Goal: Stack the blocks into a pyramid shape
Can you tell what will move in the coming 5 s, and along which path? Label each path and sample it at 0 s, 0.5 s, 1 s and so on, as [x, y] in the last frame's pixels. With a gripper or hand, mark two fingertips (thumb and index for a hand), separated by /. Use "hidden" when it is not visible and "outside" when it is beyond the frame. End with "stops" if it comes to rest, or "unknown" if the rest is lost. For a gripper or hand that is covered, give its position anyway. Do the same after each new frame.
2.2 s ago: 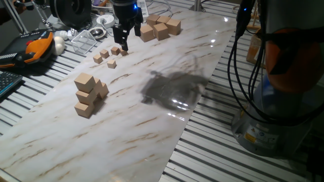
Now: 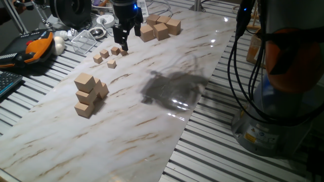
gripper: [126, 48]/[138, 35] [126, 48]/[137, 36] [129, 47]/[135, 40] [131, 46]/[132, 44] [131, 45]/[131, 45] [131, 47]/[131, 47] [130, 50]/[130, 50] [125, 47]/[125, 47] [120, 44]/[120, 44] stops

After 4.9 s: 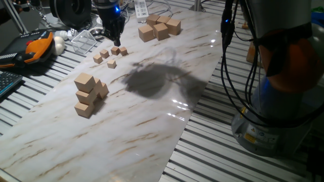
small wooden cube: [98, 59] [98, 59] [98, 59] [98, 59] [98, 59] [98, 59] [101, 64] [105, 69] stops
small wooden cube: [104, 54] [104, 54] [104, 54] [104, 54] [104, 54] [104, 54] [106, 59] [108, 64] stops
small wooden cube: [115, 51] [115, 51] [115, 51] [115, 51] [115, 51] [115, 51] [117, 56] [119, 61] stops
human hand: outside outside outside outside outside [65, 44]/[77, 45] [80, 51]/[91, 51] [95, 58]/[106, 58] [94, 58]/[104, 57] outside outside
gripper: [117, 44]/[117, 44] [118, 44]/[118, 44] [118, 44]/[118, 44] [118, 44]/[118, 44] [118, 40]/[118, 40] [118, 39]/[118, 39] [112, 42]/[112, 42] stops

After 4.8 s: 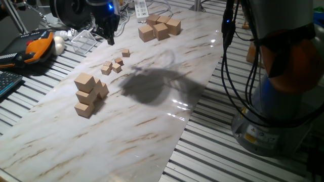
gripper: [111, 43]/[111, 43] [111, 44]/[111, 44] [111, 44]/[111, 44] [111, 44]/[111, 44] [111, 46]/[111, 46] [111, 45]/[111, 45] [111, 45]/[111, 45] [111, 45]/[111, 45] [111, 45]/[111, 45] [106, 46]/[106, 46] [108, 53]/[108, 53]

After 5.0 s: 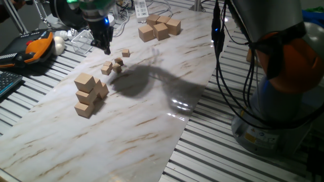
gripper: [108, 53]/[108, 53] [110, 62]/[110, 62] [111, 64]/[112, 63] [109, 66]/[114, 63] [108, 67]/[115, 61] [108, 67]/[115, 60] [105, 66]/[113, 60] [106, 62]/[111, 59] [105, 62]/[111, 60] [104, 62]/[111, 60] [102, 60]/[109, 59]

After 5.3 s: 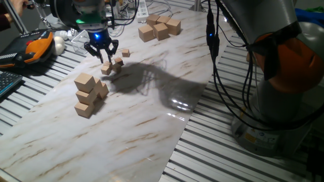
human hand: [25, 5]/[28, 3] [25, 5]/[28, 3] [25, 5]/[28, 3] [25, 5]/[29, 3] [26, 6]/[29, 4] [26, 6]/[29, 5] [26, 7]/[30, 6] [27, 8]/[31, 8] stops
gripper: [102, 60]/[109, 60] [102, 62]/[109, 62] [101, 62]/[108, 63] [101, 60]/[107, 62] [100, 62]/[107, 64] [98, 63]/[107, 66] [98, 65]/[107, 68] [98, 66]/[107, 69] [99, 67]/[108, 70] [97, 67]/[107, 70] [96, 68]/[105, 71]

